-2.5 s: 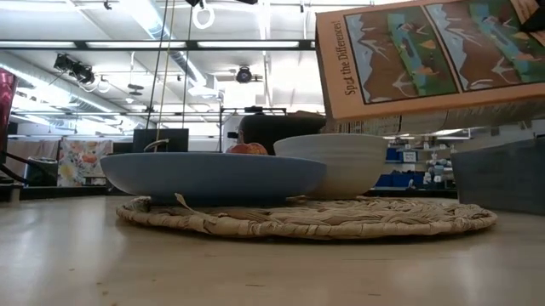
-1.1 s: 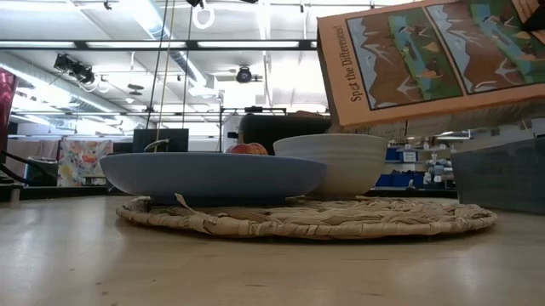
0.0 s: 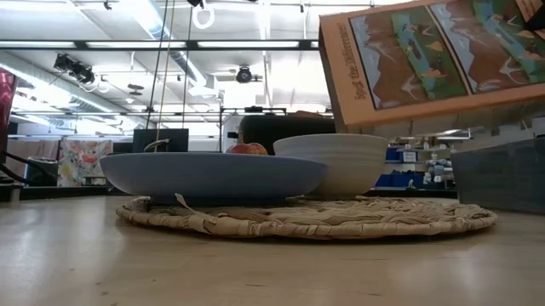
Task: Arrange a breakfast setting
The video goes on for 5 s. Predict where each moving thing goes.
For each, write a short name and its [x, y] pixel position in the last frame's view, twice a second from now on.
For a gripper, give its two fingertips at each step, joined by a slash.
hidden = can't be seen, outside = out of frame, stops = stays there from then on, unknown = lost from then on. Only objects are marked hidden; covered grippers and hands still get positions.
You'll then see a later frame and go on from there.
orange Cheerios cereal box: [451, 60] [451, 59] [452, 60] [454, 61] [454, 58] [457, 44] [459, 27] [457, 14] [467, 3] hidden hidden
robot's right gripper: [527, 29]/[506, 57] [528, 29]/[506, 56] [525, 31]/[504, 58] [530, 32]/[509, 59] [530, 29]/[508, 56] [533, 21]/[510, 51] [541, 8]/[514, 40] [537, 7]/[510, 38] outside/[500, 14] outside outside

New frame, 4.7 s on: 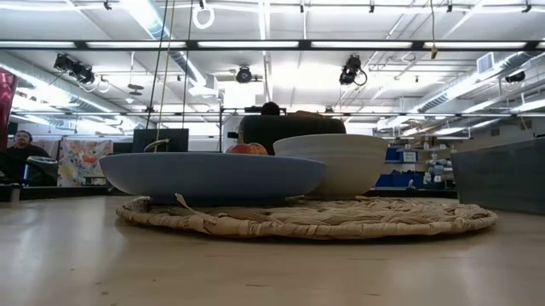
robot's right gripper: outside outside outside outside outside outside outside outside outside [364, 0]/[372, 9] [396, 101]/[409, 102]

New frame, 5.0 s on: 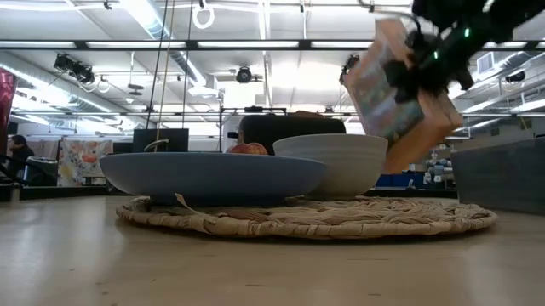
orange Cheerios cereal box: [400, 98] [422, 125] [420, 126] [418, 126] stops
robot's right gripper: [396, 101]/[409, 102] [415, 132]/[430, 133] [404, 135]/[429, 137] [408, 135]/[435, 138] [411, 147]/[437, 150] [408, 150]/[438, 155] [425, 149]/[456, 155] [433, 115]/[459, 120] [435, 37]/[453, 52] outside [293, 30]/[301, 45]

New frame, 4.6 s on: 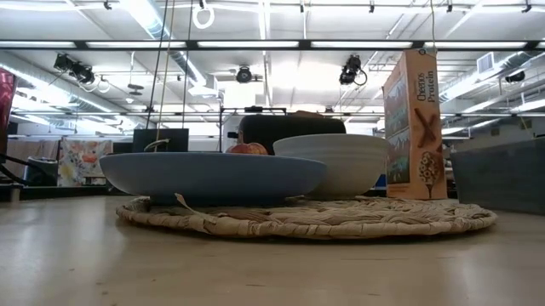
slice of toast: [305, 130] [305, 130] [305, 130] [305, 127] [304, 123] [297, 74] hidden hidden [198, 116] [201, 137] [213, 150]
robot's right gripper: outside [289, 53]/[298, 65] [304, 111]/[308, 114] [303, 118]/[306, 121] [303, 118]/[303, 119] [298, 72]/[298, 73] outside outside [209, 90]/[210, 92] [210, 109]/[211, 111] [217, 128]/[219, 131]

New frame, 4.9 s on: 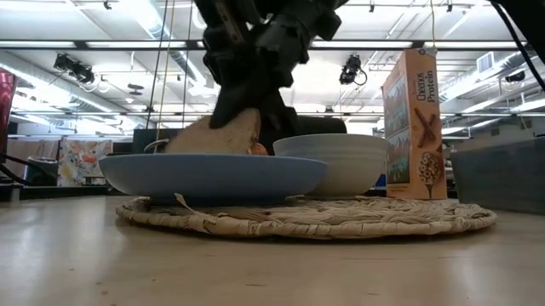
slice of toast: [213, 148] [215, 157] [217, 165] hidden hidden hidden hidden hidden hidden hidden hidden
red translucent cup: [0, 117] [0, 117] [0, 117] [0, 117] [0, 117] [19, 105] [67, 74] [115, 43] [150, 31] [173, 31] [193, 24]
robot's left gripper: outside outside outside [12, 25]/outside outside outside outside outside outside outside outside
robot's right gripper: [217, 128]/[219, 130] [215, 129]/[224, 140] [227, 101]/[240, 119] outside/[259, 16] outside outside outside outside/[228, 9] outside/[193, 50] outside/[177, 50] outside/[174, 45]

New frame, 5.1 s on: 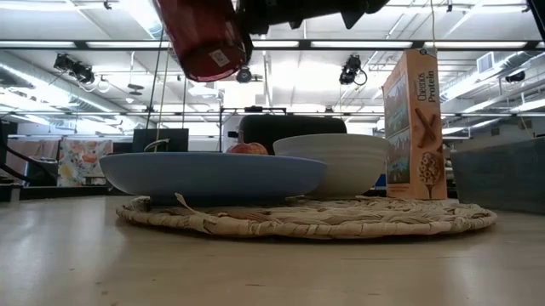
red translucent cup: [198, 22] [192, 22] [220, 19] [313, 21] [382, 44] [397, 88] [389, 115] [379, 138] [381, 146] stops
robot's right gripper: outside/[171, 36] outside/[170, 28] outside/[189, 26] outside/[302, 17] [357, 50]/[378, 74] [373, 103]/[397, 116] [360, 128]/[384, 134] [352, 151]/[379, 155] [348, 149]/[376, 154] [362, 153]/[388, 158] [359, 157]/[384, 162]

